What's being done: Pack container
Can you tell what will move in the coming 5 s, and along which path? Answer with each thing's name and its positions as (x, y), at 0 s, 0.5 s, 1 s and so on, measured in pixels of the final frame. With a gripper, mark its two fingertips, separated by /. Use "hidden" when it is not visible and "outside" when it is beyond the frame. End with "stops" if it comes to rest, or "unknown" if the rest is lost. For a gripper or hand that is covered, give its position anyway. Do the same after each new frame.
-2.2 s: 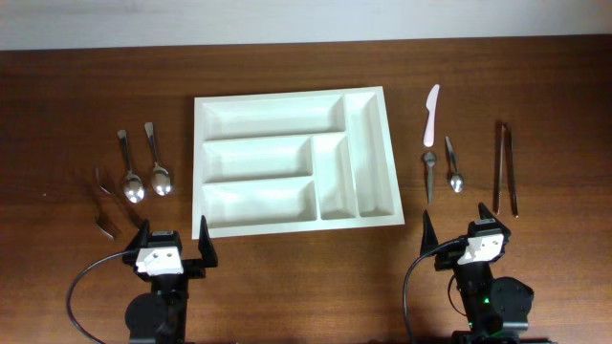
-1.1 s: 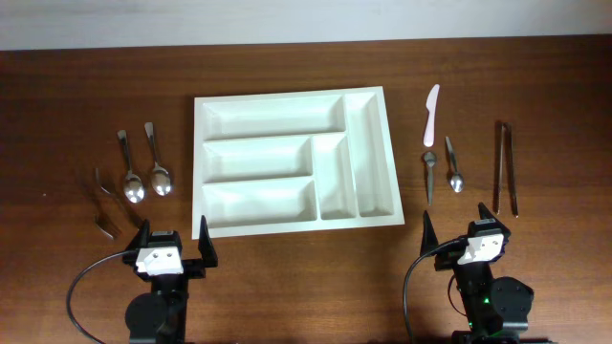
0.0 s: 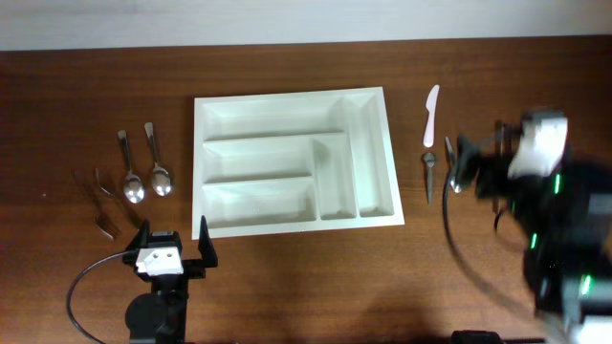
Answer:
small metal teaspoon: (429, 176) (429, 176) (429, 176) (429, 176) (429, 176) (429, 176) (431, 171) (439, 143) (383, 144) (352, 160) (342, 171)
right gripper: (461, 135)/(503, 124) (449, 143)/(477, 142) (436, 152)/(457, 156) (427, 161)/(449, 162) (424, 165)/(446, 166) (424, 169)/(439, 170) (428, 168)/(434, 168) (436, 140)/(441, 140) (380, 142)/(386, 141) (348, 159)/(354, 157) (358, 162)/(368, 162)

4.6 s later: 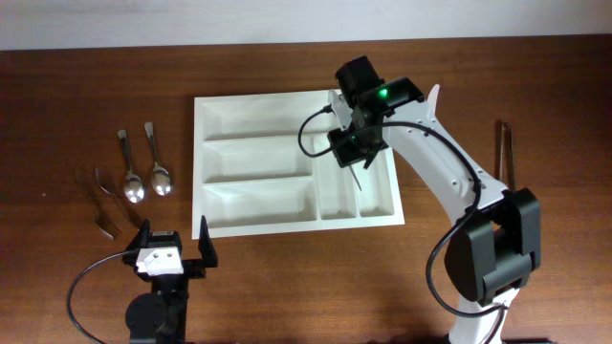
small metal teaspoon: (348, 163) (341, 172) (334, 182) stops
right gripper: (344, 162)/(350, 161) (361, 162)/(372, 163) (378, 161)/(395, 165) (456, 149)/(475, 153) (458, 158)/(479, 159) (453, 165)/(467, 166) (449, 169)/(458, 170) (449, 169)/(455, 169) (449, 166)/(455, 166) (450, 172)/(466, 172) (454, 178)/(475, 179)

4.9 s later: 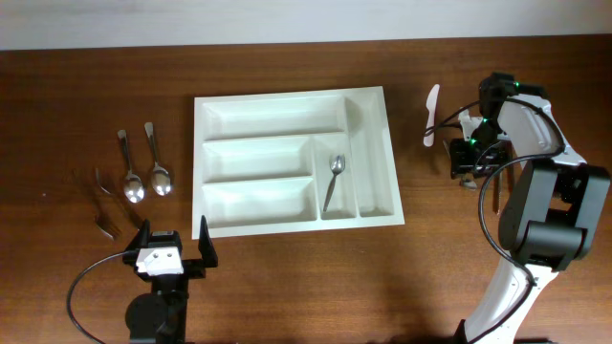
small metal teaspoon: (460, 166) (460, 166) (460, 166) (460, 166) (460, 166) (460, 166) (459, 165) (441, 159) (410, 148) (371, 151) (346, 158)
right gripper: (452, 178)/(473, 178) (462, 183)/(483, 183) (461, 188)/(485, 189) (454, 194)/(482, 195) (456, 189)/(479, 191) (459, 183)/(474, 186) (458, 178)/(465, 179) (439, 172)/(444, 173) (408, 163)/(413, 164) (369, 166)/(375, 166) (348, 174)/(354, 172)

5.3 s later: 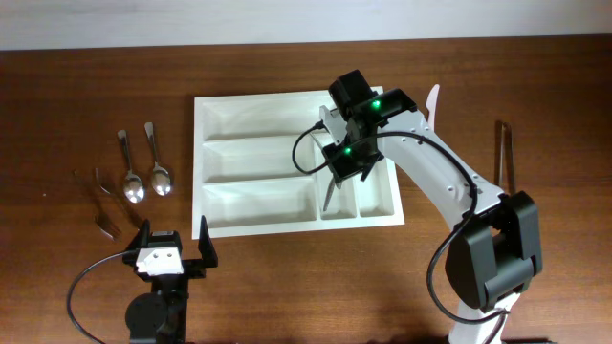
small metal teaspoon: (329, 162) (333, 177) stops
metal tongs: (505, 168) (505, 168) (505, 168) (505, 168) (505, 168) (501, 167) (501, 164) (481, 136) (408, 131) (375, 140) (377, 150)
right gripper: (334, 179)/(339, 177) (336, 185)/(360, 184) (412, 148)/(435, 151) (504, 155)/(525, 160) (493, 181)/(517, 187) (488, 194)/(506, 197) (493, 190)/(507, 193) (476, 170)/(490, 173) (415, 171)/(430, 174) (386, 179)/(402, 183) (384, 185)/(399, 189)

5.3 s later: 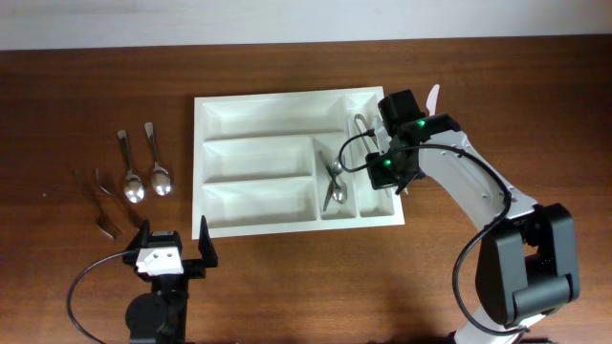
metal tongs: (379, 157) (366, 163) stops
pale pink plastic knife: (431, 116) (431, 116) (431, 116) (431, 116) (431, 116) (432, 120) (433, 127) (434, 134) (446, 109) (405, 148) (477, 160)
right gripper: (382, 189)/(398, 193) (378, 175)/(401, 182) (414, 126)/(431, 137) (420, 114)/(436, 126) (420, 112)/(435, 124) (423, 122)/(435, 130) (426, 133)/(436, 137) (430, 143)/(437, 144) (441, 128)/(448, 130) (404, 150)/(414, 151) (410, 140)/(422, 144)

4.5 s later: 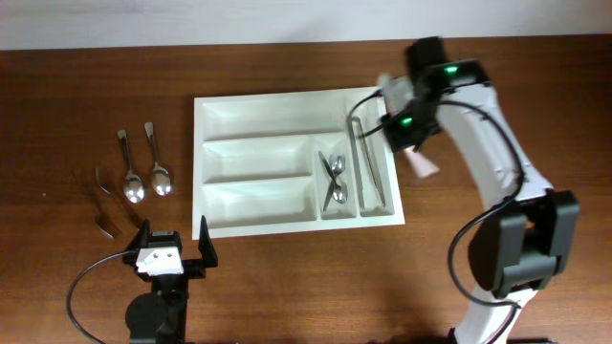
pale pink plastic knife: (405, 148) (477, 160) (524, 168) (524, 168) (524, 168) (524, 168) (524, 168) (519, 164) (513, 158) (492, 145) (451, 122)
right gripper: (404, 150)/(414, 151) (410, 140)/(422, 144) (453, 126)/(461, 135) (532, 110)/(530, 127) (537, 134)/(539, 154) (532, 152)/(536, 175) (533, 161)/(535, 175) (528, 159)/(530, 169) (521, 154)/(523, 162) (499, 142)/(500, 148) (452, 119)/(456, 125)

